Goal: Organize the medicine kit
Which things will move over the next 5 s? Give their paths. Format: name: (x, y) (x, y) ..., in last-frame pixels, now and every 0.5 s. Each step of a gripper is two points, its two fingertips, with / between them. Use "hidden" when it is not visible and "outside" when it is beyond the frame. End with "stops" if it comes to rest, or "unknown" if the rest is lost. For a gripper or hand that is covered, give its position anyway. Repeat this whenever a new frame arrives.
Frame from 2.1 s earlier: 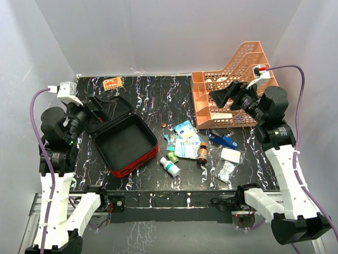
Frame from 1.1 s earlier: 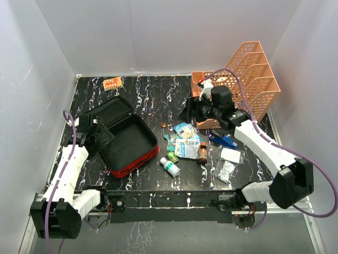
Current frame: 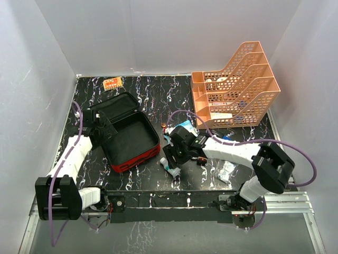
white bottle with teal label: (170, 167) (168, 166) (165, 154) (150, 134) (132, 145) (116, 155) stops
left gripper: (117, 133)/(104, 115) (116, 133)/(103, 115) (115, 134)/(103, 116) (113, 136)/(100, 117) (110, 130)/(97, 111) (108, 125)/(94, 105) (108, 124)/(93, 103) (106, 121)/(92, 99) (105, 119)/(90, 97) (111, 127)/(95, 106) (114, 132)/(100, 113)
right gripper: (170, 169)/(178, 164) (167, 169)/(173, 165) (164, 158)/(169, 153) (150, 139)/(154, 134) (131, 150)/(136, 145) (115, 158)/(121, 154) (113, 159)/(121, 155) (112, 156)/(123, 152) (121, 148)/(131, 144) (167, 139)/(177, 138) (193, 146)/(205, 147)

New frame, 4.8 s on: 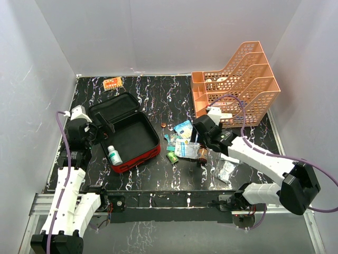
brown bottle with orange cap: (202, 153) (203, 153) (203, 151) (196, 143) (154, 134) (129, 145) (125, 151) stops
left gripper: (114, 132)/(100, 113) (115, 132)/(100, 112) (115, 132)/(100, 112) (114, 132)/(99, 112) (109, 133)/(94, 115) (107, 135)/(90, 116) (107, 135)/(90, 116) (107, 135)/(90, 116) (109, 134)/(93, 115) (113, 132)/(98, 113) (117, 132)/(102, 112)
right gripper: (191, 142)/(202, 143) (195, 151)/(208, 152) (197, 152)/(208, 153) (191, 145)/(201, 146) (150, 138)/(158, 134) (127, 149)/(135, 145) (122, 154)/(130, 150) (119, 155)/(130, 152) (130, 147)/(142, 145) (156, 137)/(165, 135) (186, 146)/(194, 148)

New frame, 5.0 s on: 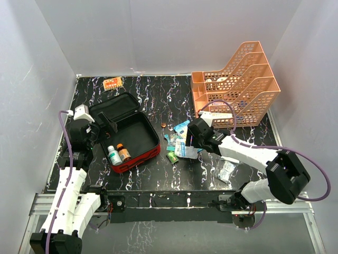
white packet with blue print: (187, 149) (187, 148) (185, 140) (177, 135) (158, 134) (145, 133) (138, 135) (139, 141) (140, 144) stops
left gripper: (117, 132)/(102, 112) (117, 132)/(103, 112) (119, 132)/(104, 112) (124, 132)/(111, 115) (136, 132)/(126, 122) (143, 133)/(139, 130) (135, 137)/(133, 135) (137, 142)/(136, 140) (135, 145)/(136, 141) (129, 147)/(134, 139) (126, 143)/(133, 136)
right gripper: (186, 146)/(194, 148) (190, 150)/(195, 151) (191, 142)/(194, 144) (184, 136)/(186, 138) (165, 133)/(167, 135) (152, 131)/(156, 134) (156, 129)/(163, 134) (161, 130)/(168, 136) (166, 131)/(173, 136) (171, 132)/(178, 134) (182, 131)/(190, 134)

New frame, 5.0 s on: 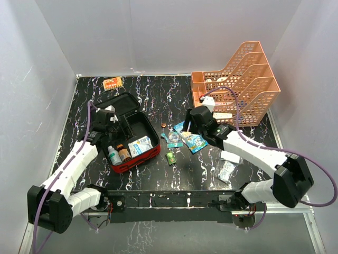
clear bag of white gauze: (231, 155) (230, 155) (229, 155) (225, 154) (217, 150) (196, 145) (169, 142) (148, 139) (144, 138) (143, 140) (141, 142)
left gripper: (126, 143)/(133, 135) (129, 135)/(137, 129) (132, 131)/(139, 124) (134, 129)/(141, 122) (135, 128)/(144, 122) (137, 129)/(146, 122) (140, 130)/(147, 123) (143, 130)/(147, 127) (143, 134)/(145, 132) (142, 135)/(144, 134) (135, 138)/(138, 136)
right gripper: (183, 131)/(191, 134) (197, 141)/(207, 145) (207, 147)/(218, 154) (212, 151)/(220, 156) (209, 149)/(213, 152) (191, 145)/(195, 147) (165, 141)/(169, 144) (142, 139)/(149, 143) (148, 136)/(156, 143) (155, 130)/(161, 137) (155, 130)/(161, 137)

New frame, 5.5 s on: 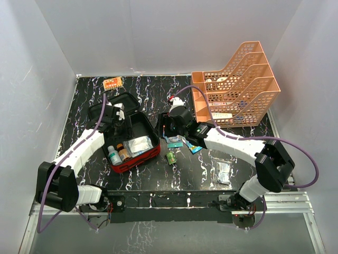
clear bag of small sachets: (223, 173) (223, 173) (223, 173) (223, 173) (223, 173) (223, 173) (221, 173) (216, 169) (213, 166) (207, 156) (192, 131)
left gripper: (128, 140)/(132, 139) (132, 141)/(139, 139) (133, 150)/(144, 146) (131, 147)/(144, 142) (134, 135)/(145, 131) (134, 130)/(145, 125) (134, 130)/(145, 124) (134, 130)/(145, 124) (134, 130)/(144, 124) (131, 129)/(134, 120) (126, 128)/(116, 108)
right gripper: (155, 131)/(161, 138) (155, 131)/(161, 138) (157, 132)/(162, 139) (165, 134)/(169, 139) (191, 144)/(200, 151) (204, 153)/(217, 165) (207, 158)/(218, 169) (206, 158)/(214, 165) (207, 159)/(211, 162) (202, 151)/(206, 153) (189, 130)/(192, 132)

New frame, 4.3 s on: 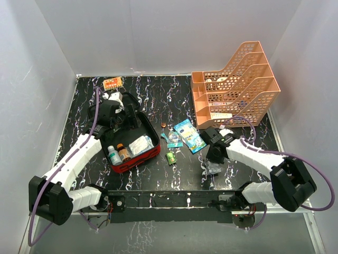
clear bag of small sachets: (213, 164) (197, 140) (174, 119) (151, 114) (139, 141) (140, 144) stops
left gripper: (133, 129)/(140, 124) (128, 128)/(122, 112) (125, 120)/(112, 99) (122, 107)/(106, 84) (116, 107)/(101, 86) (116, 117)/(101, 97) (117, 123)/(103, 102) (119, 134)/(117, 122) (126, 147)/(132, 143) (131, 153)/(135, 150) (124, 148)/(130, 143)
right gripper: (207, 158)/(211, 161) (194, 137)/(197, 139) (170, 118)/(173, 120) (147, 115)/(150, 117) (132, 138)/(135, 139) (136, 140)/(140, 140) (137, 142)/(145, 142) (140, 141)/(148, 142) (144, 141)/(153, 143) (147, 143)/(156, 144) (150, 137)/(158, 139)

